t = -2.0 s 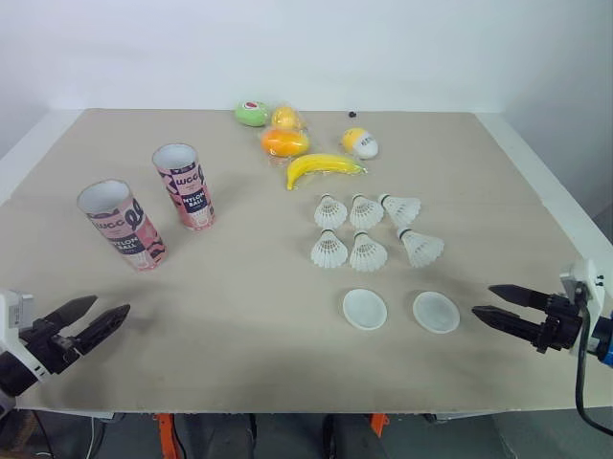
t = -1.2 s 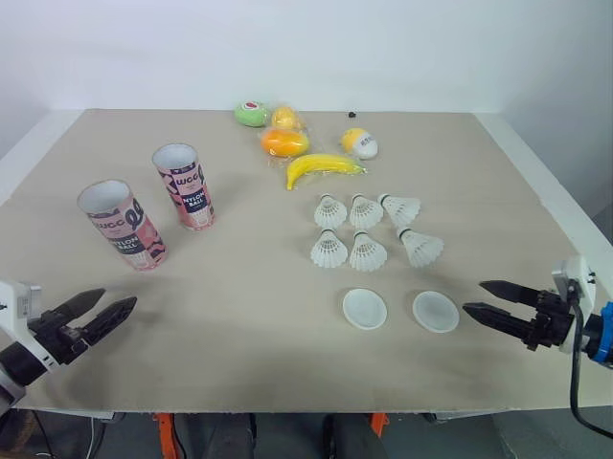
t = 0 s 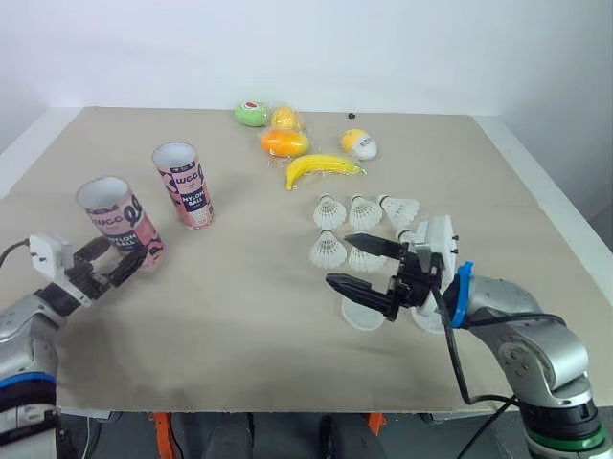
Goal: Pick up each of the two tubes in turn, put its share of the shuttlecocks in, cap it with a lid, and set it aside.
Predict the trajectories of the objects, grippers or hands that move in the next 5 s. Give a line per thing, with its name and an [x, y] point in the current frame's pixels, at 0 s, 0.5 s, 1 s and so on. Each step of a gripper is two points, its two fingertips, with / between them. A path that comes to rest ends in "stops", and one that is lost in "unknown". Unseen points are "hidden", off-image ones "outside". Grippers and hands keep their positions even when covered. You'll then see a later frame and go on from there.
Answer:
pink shuttlecock tube: [122, 223] [125, 219] [129, 214] [157, 250] [171, 281] [172, 295] [174, 300] [183, 300] [186, 300] [193, 300] [194, 299]
white shuttlecock: [329, 250] [329, 250] [329, 250] [329, 250] [325, 249] [324, 249] [331, 247] [328, 247] [304, 248] [304, 256] [297, 228]
left gripper: [112, 238]/[147, 249] [133, 230]/[172, 242] [137, 229]/[172, 240] [173, 266]/[189, 286] [178, 300]/[183, 325] [170, 315]/[171, 343] [171, 320]/[173, 347] [179, 321]/[181, 349] [182, 322]/[184, 350] [188, 321]/[190, 349] [189, 319]/[191, 347]
right gripper: [344, 237]/[325, 277] [347, 238]/[327, 279] [347, 241]/[325, 283] [334, 252]/[310, 283] [324, 252]/[297, 274] [323, 251]/[293, 270] [330, 250]/[302, 265] [322, 255]/[309, 259] [312, 250]/[310, 253] [309, 241]/[307, 244] [302, 212]/[300, 216]

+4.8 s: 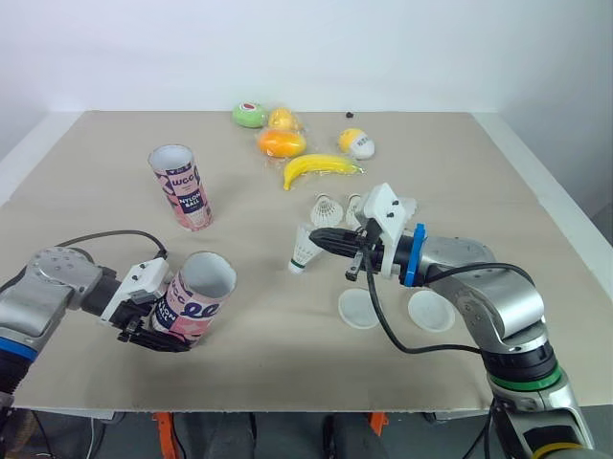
pink shuttlecock tube: [193, 300] [194, 297] [207, 291] [217, 286] stops
white shuttlecock: [306, 248] [284, 199] [251, 204] [224, 208] hidden hidden hidden hidden hidden hidden hidden
white shuttlecock: [329, 212] [329, 212] [329, 212] [329, 212] [329, 212] [329, 212] [329, 212] [329, 212] [327, 212] [312, 216] [290, 223]
left gripper: [189, 320]/[191, 348] [191, 317]/[193, 344] [204, 311]/[207, 338] [214, 307]/[218, 333] stops
right gripper: [310, 233]/[308, 237] [290, 180]/[288, 184] [256, 181]/[254, 186] [236, 184]/[232, 190] [271, 193]/[258, 205] [306, 203]/[284, 219] [324, 212]/[296, 232] [320, 212]/[296, 230] [318, 210]/[304, 220] [313, 213]/[305, 220] [308, 218]/[302, 227]

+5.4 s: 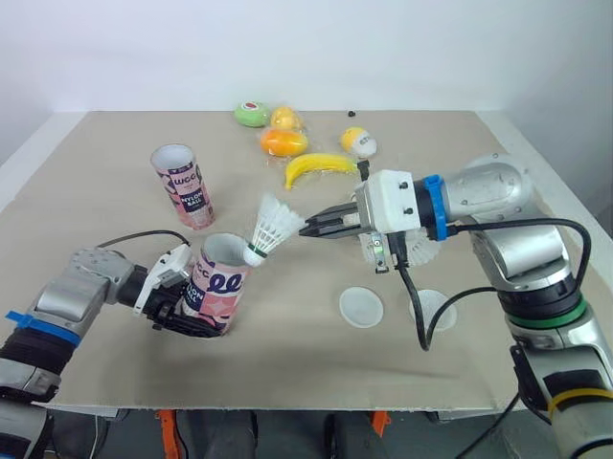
white shuttlecock: [272, 229] [256, 241] [240, 254] [231, 263] [230, 265] [230, 267] [230, 268] hidden hidden hidden hidden
white shuttlecock: [375, 244] [374, 243] [373, 243] [369, 242] [361, 238] [353, 235] [332, 236] [294, 244] [255, 251] [238, 257] [236, 260]
right gripper: [304, 222]/[299, 232] [326, 223]/[319, 247] [349, 224]/[340, 262] [361, 228]/[352, 268] [358, 235]/[351, 261] [354, 242]/[350, 255] [340, 245]/[339, 252] [310, 242]/[312, 256] [280, 239]/[286, 260] [265, 233]/[270, 250] [256, 236]/[258, 242]

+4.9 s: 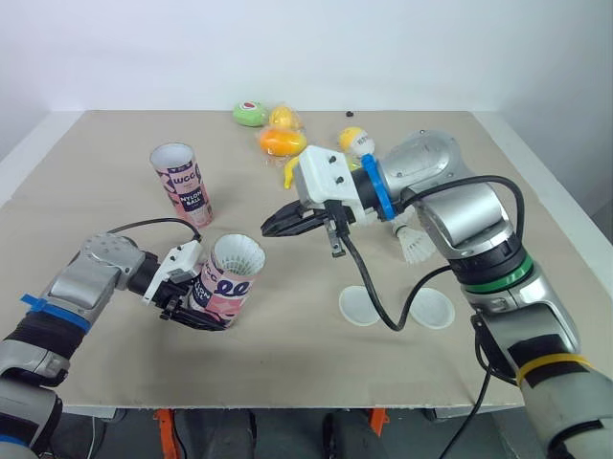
pink shuttlecock tube: [226, 281] [227, 280] [225, 281] [230, 279] [247, 277] [264, 275] [278, 273] [280, 273] [282, 273] stops
white shuttlecock: [236, 260] [237, 259] hidden [237, 259] [252, 258] [266, 258] [277, 257] [279, 255] [281, 254] hidden hidden
round white lid: [362, 309] [362, 309] [362, 309] [362, 309] [360, 310] [359, 310] [352, 303] [325, 263] [300, 240] [288, 245] [291, 246]
left gripper: [223, 302]/[226, 328] [225, 301]/[228, 326] [224, 302]/[227, 328] [230, 299]/[234, 325] [252, 294]/[257, 321] [273, 288]/[280, 318] [290, 284]/[299, 315] stops
right gripper: [261, 229]/[262, 234] [238, 262]/[242, 266] [232, 262]/[235, 266] [256, 239]/[260, 245] [289, 257]/[293, 265] [321, 276]/[325, 286] [341, 281]/[345, 293] [313, 235]/[315, 245] [288, 211]/[289, 220] [276, 219]/[278, 228] [279, 220]/[281, 229]

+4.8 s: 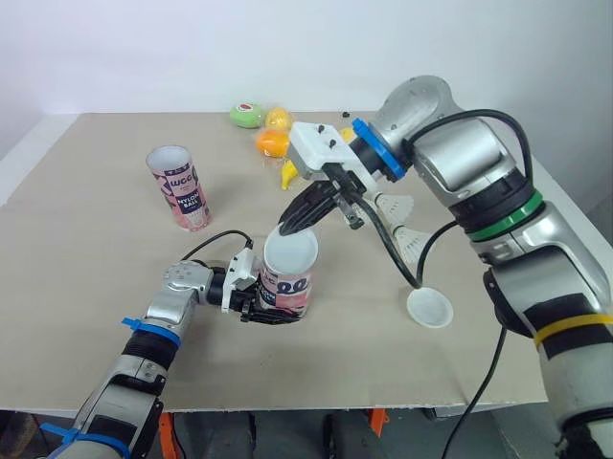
round white lid: [290, 249] [292, 241] [293, 248] [289, 251] [287, 251] [287, 251] [285, 252] [287, 251] [291, 248] [285, 261] [285, 265]
left gripper: [292, 287]/[301, 318] [291, 286]/[300, 317] [292, 287]/[301, 318] [291, 287]/[300, 318] [290, 287]/[299, 318] [290, 287]/[299, 318] [290, 287]/[299, 319] [292, 288]/[301, 319] [298, 288]/[304, 321] [281, 289]/[285, 332] [266, 285]/[267, 332]
right gripper: [279, 224]/[281, 233] [279, 213]/[281, 224] [279, 224]/[282, 235] [268, 230]/[276, 244] [249, 200]/[268, 241] [267, 220]/[275, 235] [270, 251]/[273, 257] [275, 236]/[280, 252] [310, 179]/[316, 233] [333, 233]/[327, 280] [325, 267]/[318, 314]

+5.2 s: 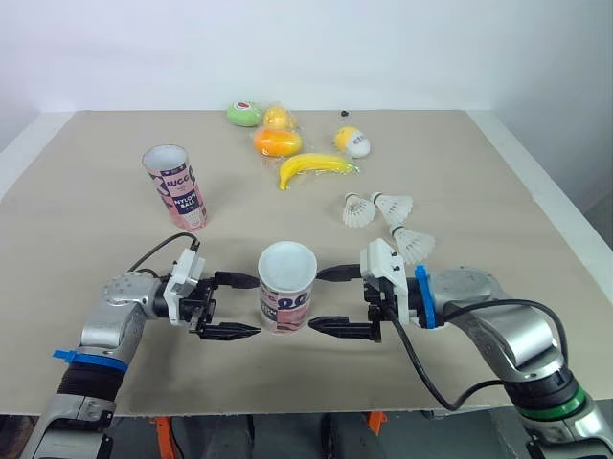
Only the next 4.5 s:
pink shuttlecock tube: [286, 287] [277, 288] [283, 288] [282, 285] [294, 265] [377, 230] [539, 209] [541, 211] [544, 213] [546, 214]
round white lid: [287, 265] [275, 267] [284, 267] [282, 260] [298, 236] [392, 197] [570, 174] [572, 179] [575, 183] [578, 187]
left gripper: [262, 283]/[261, 330] [265, 276]/[263, 324] [255, 277]/[251, 326] [213, 265]/[212, 310] [226, 256]/[227, 302] [270, 239]/[272, 285] [324, 223]/[329, 267] [307, 228]/[315, 268] [291, 234]/[302, 270] [275, 239]/[289, 272]
right gripper: [314, 275]/[308, 323] [296, 266]/[290, 316] [294, 271]/[284, 321] [292, 268]/[280, 315] [301, 254]/[289, 292] [379, 223]/[365, 248] [536, 199]/[518, 212] [525, 217]/[502, 231] [513, 235]/[485, 251] [502, 252]/[468, 270]

